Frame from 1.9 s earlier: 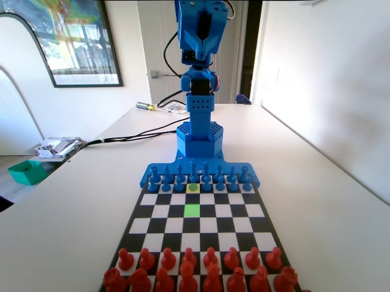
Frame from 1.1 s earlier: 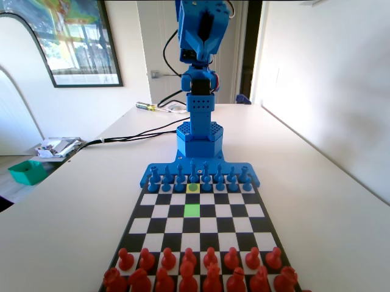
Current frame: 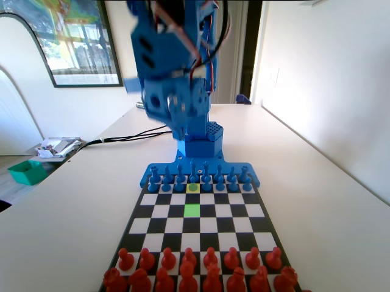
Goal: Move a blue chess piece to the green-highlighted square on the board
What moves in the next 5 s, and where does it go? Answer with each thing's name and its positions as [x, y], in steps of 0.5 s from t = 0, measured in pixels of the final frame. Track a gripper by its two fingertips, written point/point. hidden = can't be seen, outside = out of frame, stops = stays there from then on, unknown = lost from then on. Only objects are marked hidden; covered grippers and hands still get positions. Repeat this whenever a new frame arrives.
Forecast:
gripper: [178, 155]/[178, 155] [184, 190]/[187, 188] [191, 197]/[195, 193] [191, 196]/[195, 193] [195, 195]/[200, 191] [195, 192]/[200, 187] [193, 193]/[197, 189] [193, 195]/[196, 192] [192, 197]/[193, 196] [186, 197]/[187, 196] [190, 203]/[191, 202]

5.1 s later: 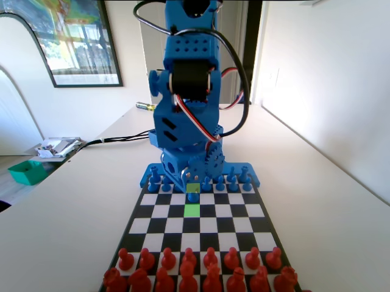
blue pawn: [193, 194] [192, 204] stops
gripper: [191, 206]/[193, 205] [189, 219]/[190, 218] [191, 218]/[192, 217] [190, 219]/[198, 213] [190, 211]/[199, 204] [189, 191]/[193, 188] [200, 118]/[200, 118] [193, 80]/[193, 80] [194, 83]/[194, 83] [193, 77]/[193, 77] [195, 72]/[195, 72]

